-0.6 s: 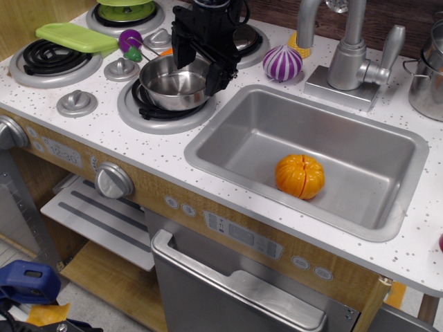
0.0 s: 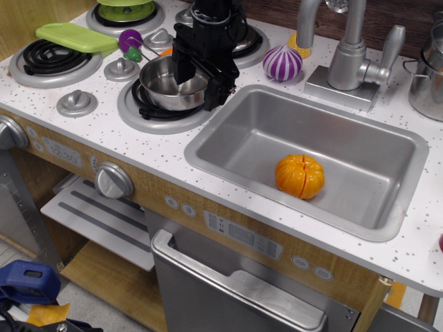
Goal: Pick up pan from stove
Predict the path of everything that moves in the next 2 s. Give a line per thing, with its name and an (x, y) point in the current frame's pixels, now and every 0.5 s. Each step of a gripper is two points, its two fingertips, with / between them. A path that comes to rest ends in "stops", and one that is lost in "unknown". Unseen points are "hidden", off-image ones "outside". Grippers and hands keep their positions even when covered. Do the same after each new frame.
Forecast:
small steel pan: (176, 82) (176, 82) (171, 82) (160, 82) (159, 79)
black robot gripper: (179, 84)/(208, 110) (167, 85)/(193, 110) (168, 89)/(187, 108) (176, 95)/(183, 104) (172, 83)/(179, 92)

